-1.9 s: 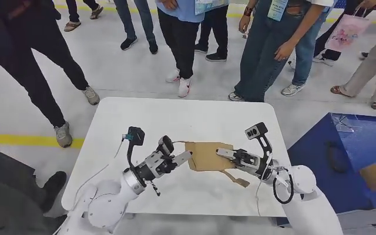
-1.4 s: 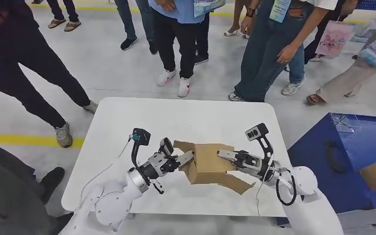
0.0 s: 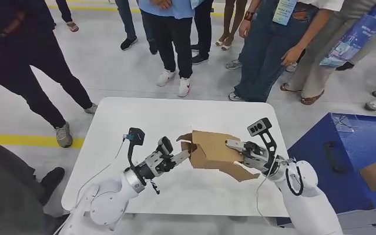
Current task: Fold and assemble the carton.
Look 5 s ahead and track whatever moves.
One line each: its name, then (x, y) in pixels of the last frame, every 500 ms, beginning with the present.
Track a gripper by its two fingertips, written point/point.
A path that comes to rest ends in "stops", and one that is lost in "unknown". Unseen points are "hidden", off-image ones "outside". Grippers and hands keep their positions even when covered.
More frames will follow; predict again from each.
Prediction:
brown cardboard carton: (216, 152) (214, 152) (213, 150) (213, 151) (212, 154) (211, 157) (212, 161) (214, 166) (216, 172) (219, 172) (221, 171)
robot's left gripper: (171, 141)/(189, 153) (179, 146)/(198, 160) (155, 136)/(172, 146) (170, 140)/(189, 152) (171, 141)/(190, 152) (163, 137)/(182, 151) (171, 141)/(195, 155) (139, 128)/(161, 140) (148, 136)/(173, 152) (163, 141)/(187, 160) (164, 142)/(188, 160)
robot's right gripper: (225, 141)/(224, 141) (219, 146)/(219, 146) (225, 134)/(225, 134) (221, 142)/(220, 142) (219, 146)/(219, 146) (218, 146)/(218, 147) (217, 150)/(217, 150) (216, 148)/(216, 148) (216, 155)/(216, 156) (216, 156)/(216, 157) (216, 153)/(216, 153)

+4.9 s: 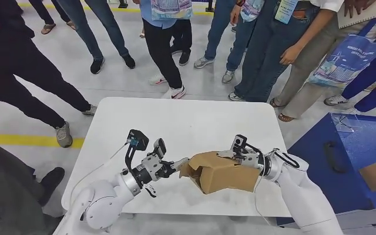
brown cardboard carton: (221, 172) (219, 167) (218, 169) (218, 171) (220, 165) (221, 163) (221, 164) (222, 166) (223, 169) (221, 171) (220, 171)
robot's left gripper: (166, 142)/(190, 161) (162, 142)/(185, 160) (165, 142)/(188, 161) (174, 146)/(199, 166) (162, 141)/(187, 160) (170, 147)/(194, 168) (150, 132)/(173, 151) (159, 137)/(183, 156) (171, 144)/(194, 166) (178, 149)/(202, 170) (172, 145)/(195, 164)
robot's right gripper: (216, 154)/(216, 154) (216, 149)/(215, 150) (213, 152)/(213, 152) (213, 156)/(213, 157) (220, 147)/(220, 147) (216, 150)/(216, 150) (219, 146)/(219, 146) (218, 149)/(218, 150) (216, 152)/(216, 152) (213, 156)/(213, 156) (214, 152)/(214, 153)

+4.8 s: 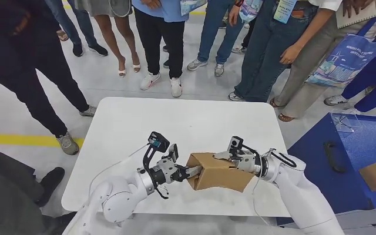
brown cardboard carton: (219, 172) (222, 170) (224, 155) (227, 133) (213, 152) (200, 160) (194, 161) (187, 161) stops
robot's left gripper: (179, 148)/(203, 169) (147, 137)/(168, 157) (147, 137)/(168, 157) (147, 137)/(168, 157) (147, 137)/(168, 157) (147, 137)/(168, 157) (147, 137)/(168, 157) (147, 137)/(168, 157) (147, 137)/(168, 157) (148, 141)/(169, 156) (147, 160)/(177, 161)
robot's right gripper: (212, 156)/(212, 156) (214, 152)/(214, 153) (218, 137)/(218, 137) (231, 127)/(231, 127) (226, 159)/(225, 159) (208, 167)/(207, 167) (201, 164)/(196, 165) (200, 124)/(200, 124) (207, 115)/(207, 116) (214, 103)/(204, 128) (225, 109)/(233, 132)

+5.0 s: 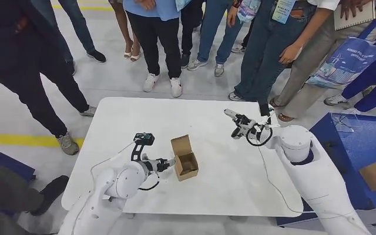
brown cardboard carton: (186, 161) (185, 161) (184, 161) (186, 160) (184, 160) (183, 160) (183, 160) (183, 160) (182, 155) (180, 156) (182, 158)
robot's left gripper: (147, 160)/(177, 161) (152, 161)/(181, 162) (152, 160)/(181, 161) (152, 159)/(181, 160) (153, 160)/(181, 161) (154, 153)/(181, 154) (166, 145)/(185, 157) (176, 146)/(184, 150) (177, 144)/(177, 144) (171, 144)/(172, 144) (171, 150)/(184, 155)
robot's right gripper: (225, 109)/(233, 132) (207, 142)/(230, 148) (196, 155)/(221, 155) (190, 158)/(216, 156) (186, 161)/(213, 157) (184, 156)/(212, 154) (197, 136)/(217, 148) (202, 136)/(220, 149) (204, 128)/(221, 143) (202, 129)/(221, 144) (205, 131)/(224, 145)

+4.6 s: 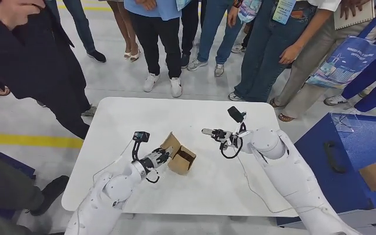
brown cardboard carton: (179, 156) (183, 159) (187, 162) (187, 161) (187, 160) (187, 161) (186, 161) (185, 161) stops
robot's left gripper: (173, 147)/(173, 147) (172, 153)/(187, 161) (178, 158)/(195, 171) (180, 155)/(198, 170) (184, 159)/(202, 174) stops
robot's right gripper: (202, 130)/(221, 144) (205, 131)/(225, 145) (205, 152)/(229, 159) (199, 159)/(224, 164) (195, 162)/(220, 166) (198, 150)/(219, 156) (194, 159)/(216, 161) (193, 159)/(215, 161) stops

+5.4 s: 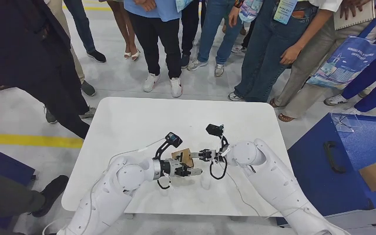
brown cardboard carton: (183, 160) (184, 160) (184, 160) (184, 161) (183, 161) (183, 161) (183, 161) (185, 159) (190, 160) (182, 164) (170, 155)
robot's left gripper: (184, 158)/(203, 172) (182, 154)/(200, 167) (183, 154)/(201, 168) (178, 143)/(196, 159) (169, 145)/(182, 173) (173, 145)/(187, 173) (173, 144)/(186, 170) (177, 148)/(186, 165) (180, 148)/(189, 157) (172, 161)/(182, 156) (157, 128)/(169, 129)
robot's right gripper: (189, 155)/(212, 158) (188, 157)/(212, 160) (188, 156)/(212, 160) (191, 143)/(212, 151) (198, 140)/(217, 152) (199, 141)/(218, 153) (199, 141)/(218, 154) (198, 141)/(218, 154) (208, 123)/(221, 140) (207, 129)/(221, 146) (201, 131)/(216, 147)

